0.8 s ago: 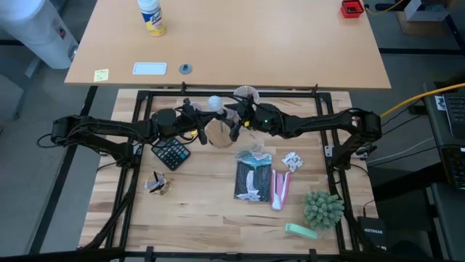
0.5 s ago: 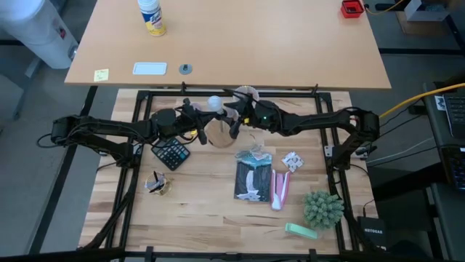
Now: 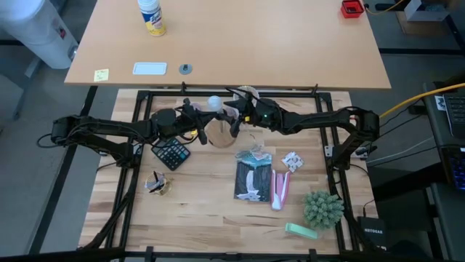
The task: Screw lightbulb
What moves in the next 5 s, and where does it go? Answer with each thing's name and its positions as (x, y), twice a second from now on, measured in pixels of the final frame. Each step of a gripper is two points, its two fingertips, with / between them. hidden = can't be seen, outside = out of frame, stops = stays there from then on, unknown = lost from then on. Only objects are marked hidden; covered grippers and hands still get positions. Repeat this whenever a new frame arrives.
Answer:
white light bulb: (216, 105) (216, 105) (216, 105) (215, 105) (214, 105) (213, 103) (214, 101) (221, 101) (237, 116) (247, 124) hidden
robot's left gripper: (217, 113)/(217, 113) (217, 113)/(217, 113) (217, 113)/(217, 113) (217, 113)/(217, 113) (217, 113)/(217, 113) (217, 112)/(217, 112) (212, 105)/(212, 105) stops
robot's right gripper: (219, 113)/(224, 103) (219, 112)/(224, 102) (218, 112)/(223, 102) (216, 114)/(220, 104) (215, 111)/(218, 105) (215, 110)/(218, 104) (215, 109)/(218, 103) (224, 104)/(227, 98) (247, 123)/(250, 117) (254, 135)/(256, 129) (255, 139)/(257, 133)

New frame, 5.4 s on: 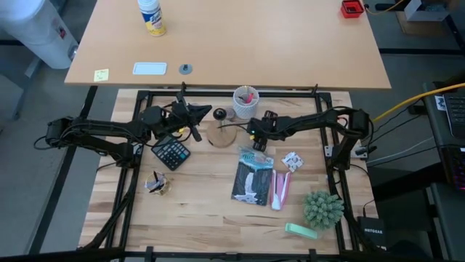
robot's left gripper: (211, 106)/(212, 106) (210, 105)/(210, 105) (182, 100)/(182, 100) (185, 131)/(185, 131) (188, 145)/(188, 145) (188, 147)/(188, 147) (186, 150)/(186, 150) (183, 144)/(183, 144) stops
robot's right gripper: (258, 136)/(261, 127) (262, 138)/(266, 128) (265, 121)/(271, 110) (274, 129)/(279, 120) (275, 146)/(279, 138) (278, 151)/(283, 143) (279, 151)/(283, 142) (283, 142)/(286, 134) (287, 139)/(289, 130) stops

